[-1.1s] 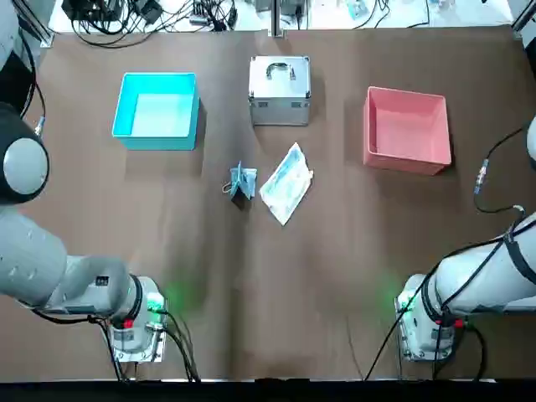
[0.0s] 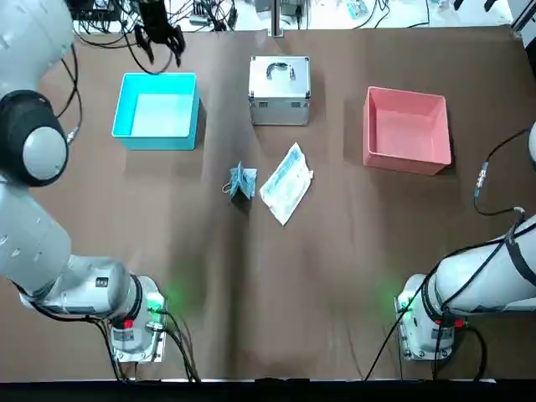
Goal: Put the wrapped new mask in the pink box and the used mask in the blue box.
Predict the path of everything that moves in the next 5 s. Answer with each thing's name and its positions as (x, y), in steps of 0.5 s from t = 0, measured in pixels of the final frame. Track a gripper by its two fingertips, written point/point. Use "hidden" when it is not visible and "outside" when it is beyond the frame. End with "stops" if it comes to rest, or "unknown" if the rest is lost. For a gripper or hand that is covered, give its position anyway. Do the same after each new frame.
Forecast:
crumpled blue face mask: (242, 182) (242, 182) (242, 182) (242, 183) (243, 185) (230, 149) (214, 108) (188, 101) (166, 98) (168, 114) (168, 121)
mask in plastic wrapper: (286, 184) (286, 184) (286, 184) (286, 184) (286, 184) (286, 184) (286, 184) (286, 185) (289, 185) (308, 175) (340, 141)
left gripper: (152, 64)/(178, 66) (201, 115)/(227, 116) (225, 167)/(249, 165) (233, 180)/(248, 179) (238, 188)/(243, 187) (225, 150)/(229, 149) (209, 105)/(213, 104) (182, 98)/(186, 98) (159, 94)/(164, 93) (156, 103)/(166, 103) (143, 88)/(163, 90)
right gripper: (456, 10)/(487, 11) (423, 40)/(451, 39) (369, 85)/(391, 86) (338, 118)/(358, 119) (311, 148)/(330, 150) (301, 163)/(320, 165) (294, 175)/(312, 177) (297, 177)/(307, 179) (302, 178)/(305, 178) (322, 166)/(325, 166) (355, 134)/(358, 135)

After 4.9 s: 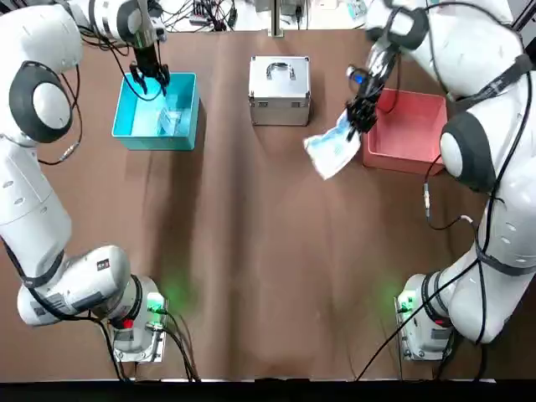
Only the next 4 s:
mask in plastic wrapper: (333, 147) (385, 110) (408, 116) (402, 129) (398, 134) stops
left gripper: (146, 93)/(165, 95) (122, 53)/(148, 56) (102, 24)/(131, 27) (100, 23)/(129, 25) (101, 22)/(130, 24) stops
right gripper: (348, 139)/(351, 140) (401, 106)/(405, 107) (425, 112)/(430, 113) (421, 116)/(433, 121) (420, 93)/(438, 107) (430, 52)/(453, 67) (451, 14)/(478, 26) (458, 5)/(487, 12) (453, 5)/(483, 10)

